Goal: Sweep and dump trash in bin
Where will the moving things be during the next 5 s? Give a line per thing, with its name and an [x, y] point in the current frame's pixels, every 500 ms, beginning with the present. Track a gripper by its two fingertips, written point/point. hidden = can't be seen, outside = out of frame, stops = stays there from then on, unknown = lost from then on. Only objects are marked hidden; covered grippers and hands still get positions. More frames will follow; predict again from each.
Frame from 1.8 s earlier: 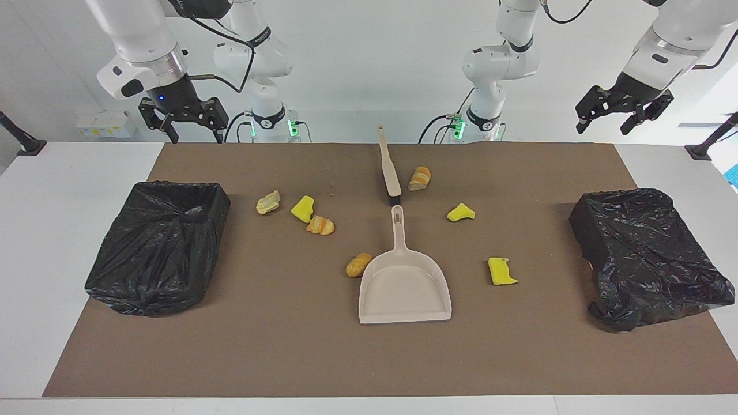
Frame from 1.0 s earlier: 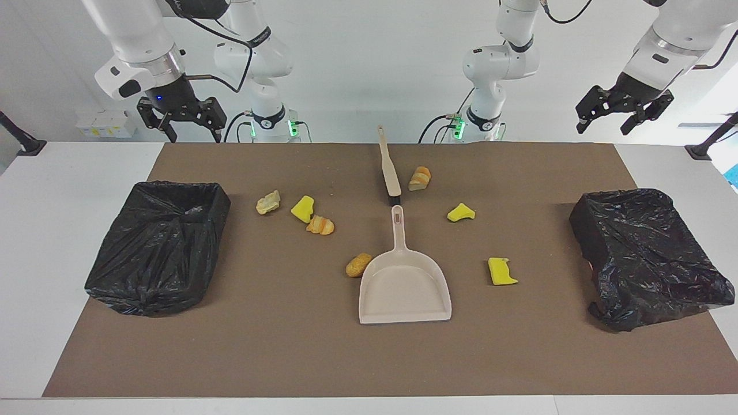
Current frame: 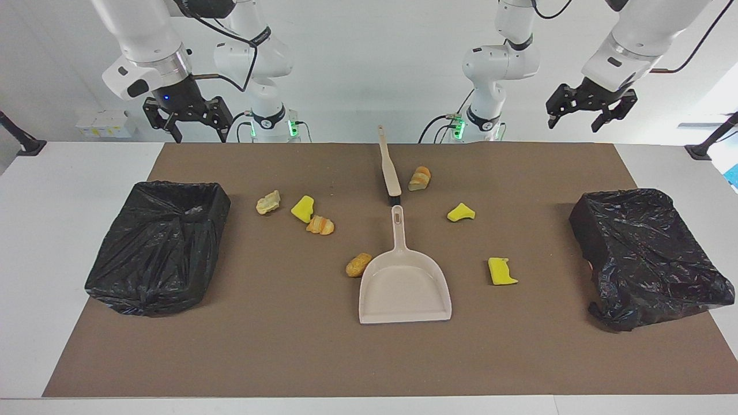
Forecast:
robot's left gripper: [553, 126]/[593, 129] [505, 131]/[541, 134] [463, 153]/[495, 154] [437, 164]/[466, 165] [403, 167]/[431, 167] [379, 148]/[406, 148] [373, 145]/[399, 145] [373, 144]/[393, 145] [373, 144]/[389, 145] [374, 145]/[388, 145] [379, 146]/[387, 146]
robot's right gripper: [181, 140]/[223, 140] [178, 140]/[220, 140] [180, 141]/[222, 141] [199, 156]/[240, 154] [223, 179]/[263, 175] [269, 194]/[307, 192] [328, 203]/[363, 203] [370, 216]/[402, 217] [379, 227]/[408, 228] [386, 230]/[405, 230] [390, 230]/[401, 230]

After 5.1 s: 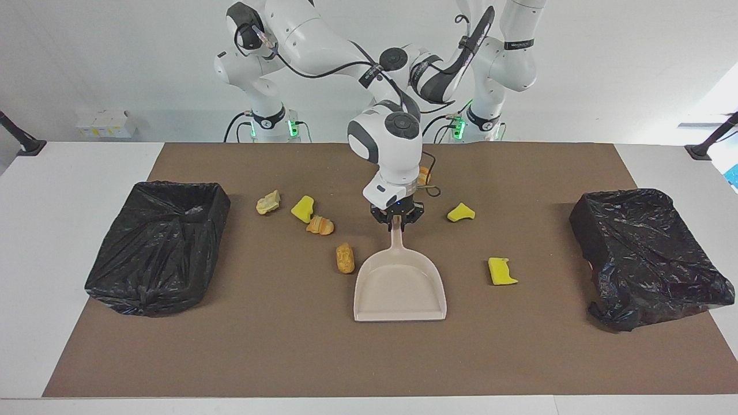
beige dustpan: [399, 280] [399, 273] [380, 249] [381, 234] [383, 220] stops
beige hand brush: hidden [412, 178] [436, 190] [472, 209] [508, 228] [539, 250] [541, 258] [512, 245] [482, 226] [474, 215] [479, 202]
striped croissant: [420, 178] [423, 178] [434, 180] stops
small yellow sponge scrap: [461, 212] [461, 212] [463, 212] [483, 224] [504, 236] [505, 236] [505, 236] [495, 229] [473, 215] [460, 208] [459, 207]
large yellow sponge scrap: [500, 271] [500, 271] [500, 271] [500, 271] [500, 271] [500, 271] [500, 271] [482, 259] [455, 245] [441, 239] [441, 239]
robot's left gripper: [381, 145]/[389, 144] [398, 148]/[406, 146] [422, 164]/[429, 162] [446, 178]/[453, 176] [488, 194]/[496, 192] [528, 213]/[537, 213] [544, 223]/[553, 224] [516, 212]/[525, 214] [488, 188]/[496, 190] [468, 182]/[476, 182] [476, 167]/[484, 164]
robot's right gripper: [390, 230]/[401, 230] [376, 223]/[386, 221] [335, 210]/[343, 202] [327, 199]/[330, 190] [340, 208]/[341, 199] stops

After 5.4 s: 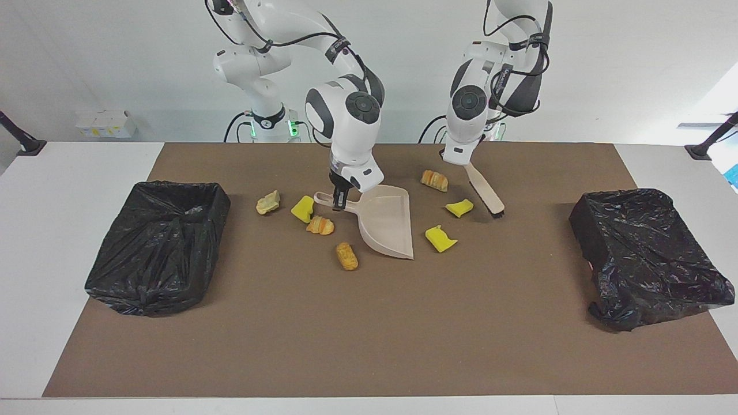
beige hand brush: [482, 188] [469, 200] [451, 207] [422, 203] [415, 192] [451, 172] [456, 158] [442, 165] [434, 175] [430, 189] [414, 198]
striped croissant: [435, 181] [435, 181] [435, 181] [435, 181] [435, 181] [435, 181] [435, 181] [433, 184] [433, 192] [423, 207] [400, 217]
small yellow sponge scrap: [459, 207] [450, 211] [436, 211] [412, 205] [403, 208] [412, 210] [412, 210] [412, 210] [412, 210] [400, 210] [378, 209]
large yellow sponge scrap: [441, 239] [441, 239] [427, 235] [386, 225] [378, 224] stops
robot's left gripper: [456, 158]/[463, 154] [444, 172]/[450, 168] [439, 179]/[447, 178] [421, 171]/[429, 172] [413, 162]/[421, 163] [432, 138]/[440, 135] [424, 133]/[430, 128] [406, 145]/[410, 139] [402, 167]/[405, 161] [403, 171]/[408, 167] [396, 171]/[404, 171]

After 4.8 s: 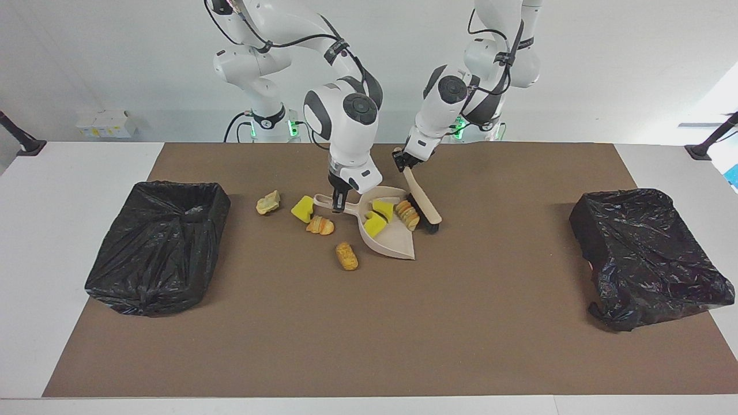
beige dustpan: [381, 220] [381, 222] [383, 231] [378, 233] [345, 229] [305, 232] [263, 235] [211, 224] [171, 214] [146, 212] [130, 219]
beige hand brush: [421, 197] [402, 200] [418, 188] [409, 160] [403, 151] [400, 155] [396, 157] stops
striped croissant: [407, 214] [389, 223] [395, 228] [390, 229] [361, 224] [322, 227] [281, 229] [229, 219] [188, 210] [164, 209] [149, 218]
small yellow sponge scrap: [383, 210] [369, 209] [373, 218] [367, 220] [335, 216] [294, 218] [255, 218] [205, 208] [166, 198] [141, 195] [125, 200]
large yellow sponge scrap: [375, 225] [374, 229] [380, 238] [375, 241] [344, 238] [302, 242] [257, 245] [204, 235] [162, 224] [137, 221] [121, 228]
robot's left gripper: [399, 171]/[406, 169] [390, 169]/[398, 170] [409, 159]/[417, 159] [401, 132]/[409, 131] [392, 125]/[399, 124] [386, 129]/[394, 129] [385, 131]/[392, 131] [386, 133]/[393, 133] [382, 138]/[402, 138] [398, 165]/[427, 165] [456, 174]/[490, 176]
robot's right gripper: [336, 212]/[337, 203] [334, 213]/[335, 204] [337, 222]/[338, 213] [327, 228]/[328, 218] [290, 226]/[291, 216] [241, 229]/[245, 218] [198, 226]/[203, 215] [146, 217]/[151, 206] [97, 201]/[105, 191] [74, 193]/[82, 183] [56, 193]/[65, 182]

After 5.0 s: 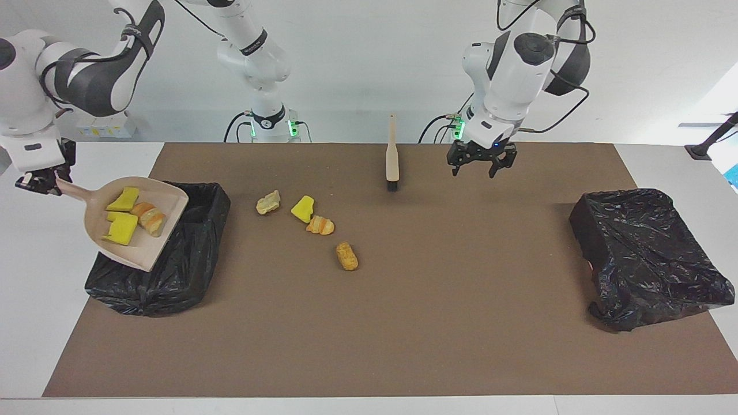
beige dustpan: [130, 219] [106, 222] [99, 218] [84, 208] [72, 198] [106, 206] [147, 219] [177, 233] [235, 240] [303, 248] [361, 243]
striped croissant: [149, 218] [158, 234] [162, 225] [163, 225] [163, 225] [163, 225] hidden hidden [163, 225] stops
small yellow sponge scrap: [125, 199] [134, 211] [136, 212] [137, 207] [167, 209] [178, 209] [178, 209] hidden [178, 209] stops
large yellow sponge scrap: [121, 228] [120, 239] [123, 239] [135, 241] [129, 243] [129, 243] hidden [129, 243] stops
robot's left gripper: [455, 174]/[488, 176] [517, 158]/[554, 160] [546, 142]/[585, 143] [547, 141]/[587, 142] [551, 143]/[591, 143] [555, 146]/[595, 147] [562, 149]/[603, 149] [567, 149]/[608, 149] [574, 146]/[615, 146] stops
robot's right gripper: [56, 193]/[65, 182] [33, 185]/[44, 175] [32, 174]/[44, 165] [19, 158]/[31, 148] [5, 141]/[18, 132] [36, 159]/[48, 150] [85, 176]/[97, 168] [133, 180]/[147, 174] [209, 183]/[222, 179] [288, 191]/[300, 189] [354, 189]/[365, 188]

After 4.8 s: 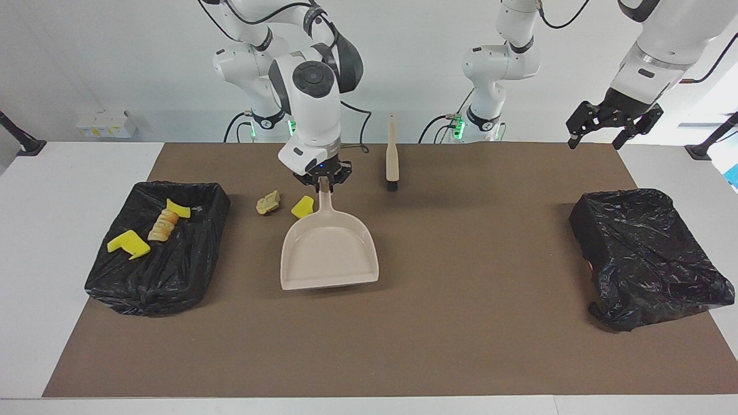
beige dustpan: [329, 246] [391, 242] [409, 259] stops
robot's left gripper: [574, 146]/[615, 146] [573, 145]/[615, 145] [572, 145]/[614, 145] [575, 147]/[617, 147] [569, 149]/[610, 149] [511, 170]/[550, 173] [458, 178]/[495, 181] [420, 183]/[454, 188] [395, 202]/[426, 206] [396, 205]/[425, 208] [393, 208]/[421, 211]
robot's right gripper: [320, 190]/[332, 190] [383, 191]/[395, 191] [399, 209]/[410, 209] [388, 207]/[419, 207] [388, 188]/[419, 187] [386, 162]/[416, 163] [387, 154]/[415, 154] [384, 151]/[411, 151] [383, 136]/[408, 137] [384, 136]/[400, 137] [386, 134]/[393, 135]

